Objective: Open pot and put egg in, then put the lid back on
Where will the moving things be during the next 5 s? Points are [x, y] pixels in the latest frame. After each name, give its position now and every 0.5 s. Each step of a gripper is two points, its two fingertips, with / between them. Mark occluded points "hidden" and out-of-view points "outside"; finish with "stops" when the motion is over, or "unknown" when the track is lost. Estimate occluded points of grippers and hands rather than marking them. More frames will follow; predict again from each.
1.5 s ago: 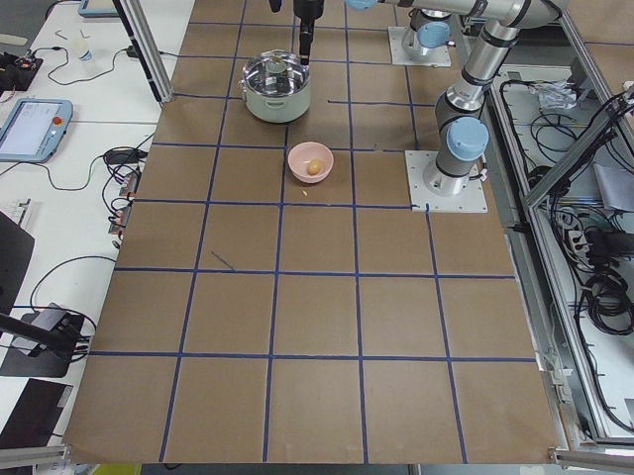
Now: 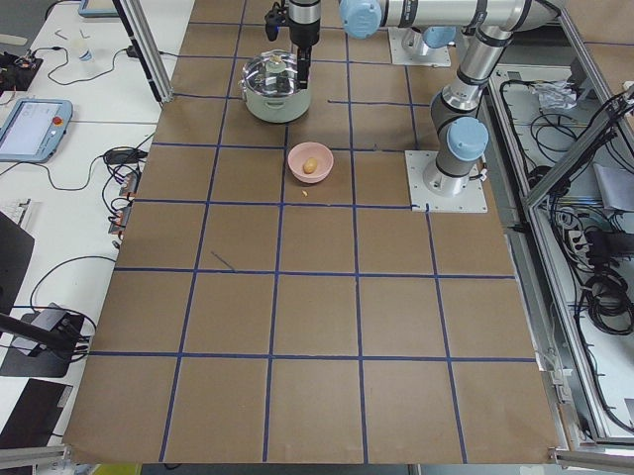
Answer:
glass pot lid: [274, 72] [274, 72] [274, 72] [274, 72] [274, 72] [274, 72] [274, 55] [274, 33] [274, 12] [275, 5] [277, 3]
robot's left gripper: [304, 90]/[306, 70] [312, 129]/[313, 110] [318, 153]/[318, 134] [315, 166]/[316, 148] [315, 170]/[316, 152] [316, 172]/[316, 154] stops
robot's right gripper: [286, 7]/outside [277, 41]/[283, 28] [271, 62]/[275, 48] [273, 68]/[277, 54] [275, 71]/[279, 58] [276, 70]/[278, 62] [274, 64]/[277, 57] [271, 38]/[274, 31] [273, 3]/outside outside outside

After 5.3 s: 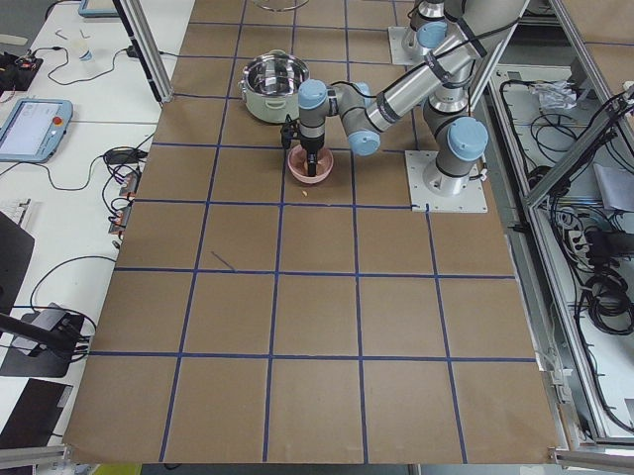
brown egg: [312, 167] [314, 168] [316, 168] [316, 168] [314, 167] [313, 167] [307, 151] [296, 121] [286, 92] [282, 86] [281, 88]
robot's left gripper: [312, 176]/[313, 158] [313, 178]/[313, 160] [312, 178]/[313, 161] [312, 176]/[312, 165] [312, 176]/[312, 165] [311, 175]/[311, 165] [305, 163]/[306, 153] [307, 138]/[307, 127] [283, 102]/[284, 92] [272, 80]/[273, 70] [274, 91]/[275, 83]

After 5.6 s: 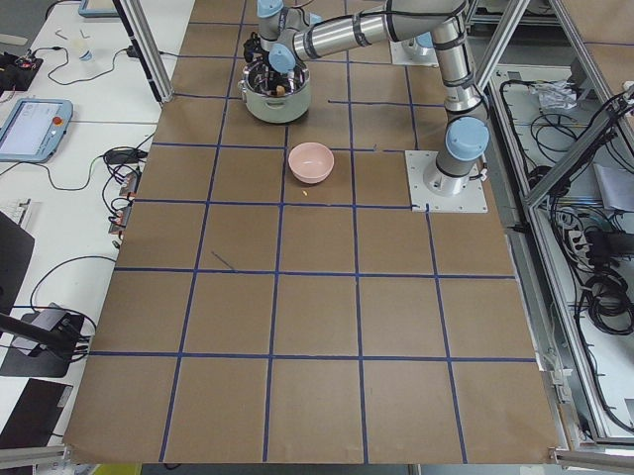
glass pot lid: hidden hidden [278, 4] [276, 18] [271, 42] [272, 55] [272, 68] stops
robot's left gripper: [274, 95]/[276, 84] [275, 78]/[278, 64] [294, 57]/[297, 41] [319, 57]/[321, 40] [319, 63]/[321, 44] [309, 67]/[312, 47] [304, 69]/[307, 50] stops
robot's right gripper: outside outside outside [278, 11]/[280, 5] [273, 38]/[276, 32] [271, 56]/[275, 50] [273, 62]/[277, 55] stops

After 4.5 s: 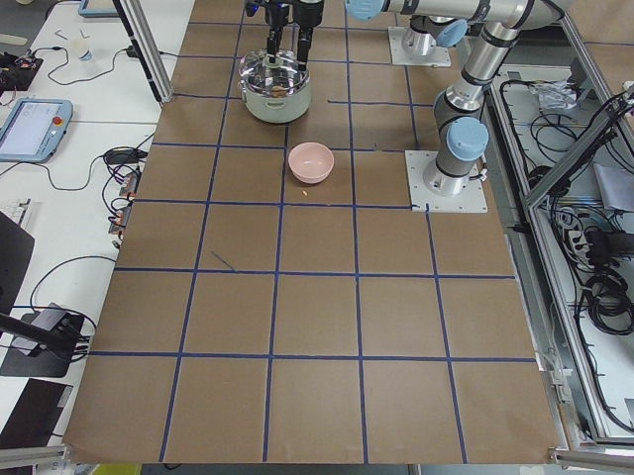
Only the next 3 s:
robot's right gripper: [273, 64]/[276, 57] [273, 64]/[277, 58] [273, 64]/[277, 56] [269, 49]/[273, 40] [271, 12]/[275, 0] outside [278, 0]/outside

